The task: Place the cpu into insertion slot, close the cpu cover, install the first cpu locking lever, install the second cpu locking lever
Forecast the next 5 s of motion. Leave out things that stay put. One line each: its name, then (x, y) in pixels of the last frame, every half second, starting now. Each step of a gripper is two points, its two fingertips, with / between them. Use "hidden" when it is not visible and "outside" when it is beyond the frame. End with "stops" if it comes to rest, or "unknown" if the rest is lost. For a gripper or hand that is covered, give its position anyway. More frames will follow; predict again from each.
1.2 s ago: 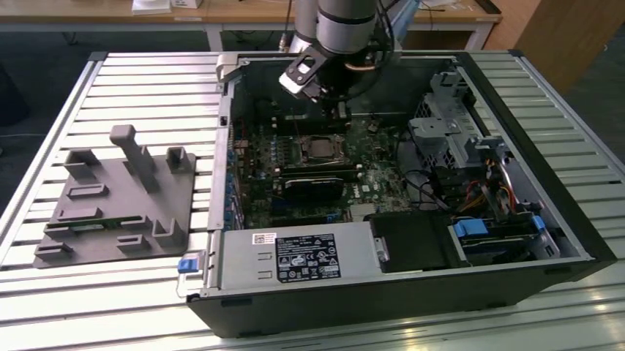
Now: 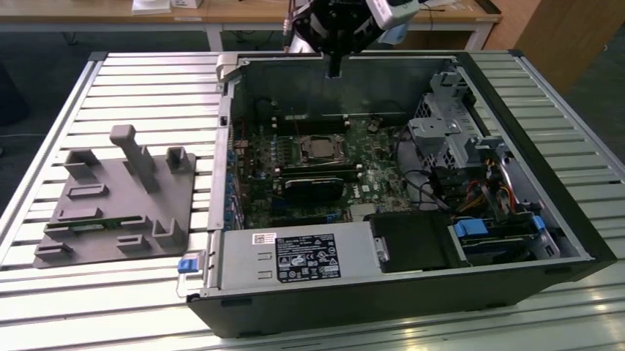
gripper: (331, 81)/(331, 81) (330, 84)/(329, 84) (330, 87)/(330, 87) (331, 91)/(330, 91) (331, 95)/(331, 95) (332, 98)/(332, 98) (333, 101)/(332, 101) (334, 106)/(333, 106) (333, 109)/(333, 109) stops

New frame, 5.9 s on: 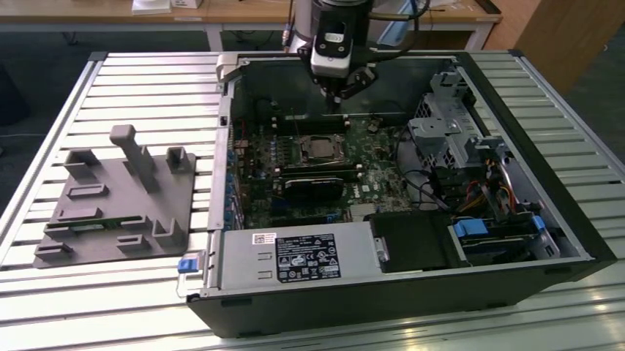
gripper: (332, 117)/(331, 117) (331, 119)/(331, 119) (328, 120)/(328, 120) (325, 123)/(325, 123) (325, 125)/(324, 125) (324, 129)/(324, 129) (321, 131)/(321, 131) (317, 134)/(317, 133) (316, 137)/(316, 136) stops

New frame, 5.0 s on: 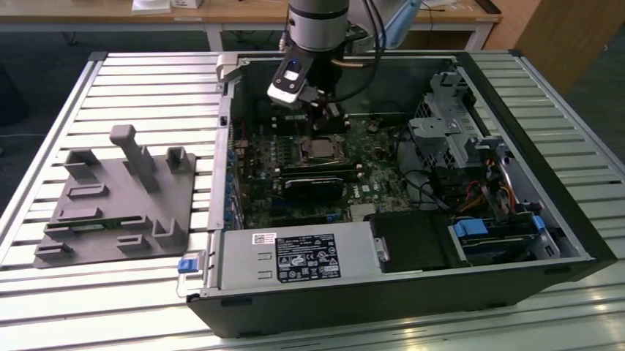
gripper: (315, 141)/(314, 141) (314, 143)/(314, 143) (313, 145)/(313, 145) (313, 147)/(313, 147) (313, 148)/(313, 148) (311, 149)/(311, 149) stops

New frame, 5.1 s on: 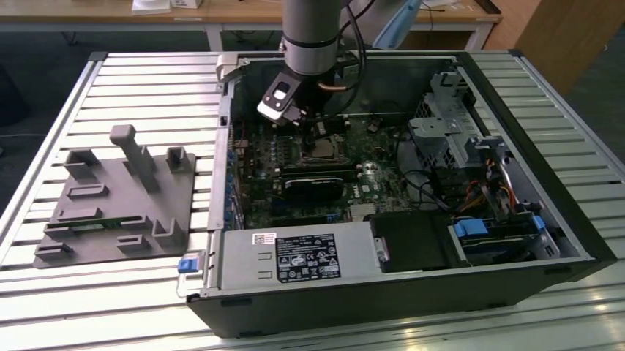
metal cpu socket cover: (304, 146) (307, 146) (310, 146) (314, 146) (315, 146) (316, 147) stops
gripper: (309, 153)/(309, 153) (310, 154)/(310, 154) (313, 154)/(312, 153) (313, 151)/(313, 151) (314, 148)/(314, 147) (316, 148)/(316, 147) (318, 147)/(318, 147) (319, 147)/(319, 147) (319, 147)/(319, 147) (320, 144)/(319, 143) (320, 137)/(320, 137)

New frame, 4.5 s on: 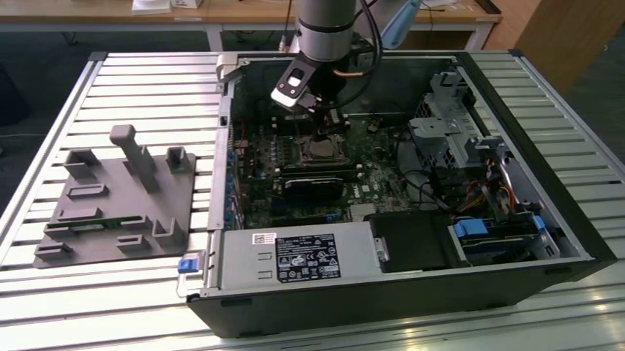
gripper: (320, 144)/(319, 143) (320, 137)/(320, 137) (321, 130)/(321, 130) stops

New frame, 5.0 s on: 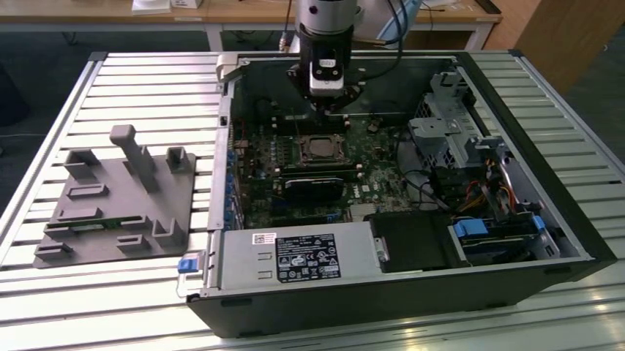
gripper: (322, 127)/(321, 127) (322, 127)/(321, 127) (322, 127)/(321, 127) (320, 127)/(320, 127) (320, 127)/(320, 127) (320, 127)/(319, 127) (319, 128)/(318, 128) (318, 128)/(318, 128) (313, 128)/(312, 128) (305, 128)/(305, 128) (303, 128)/(303, 128)

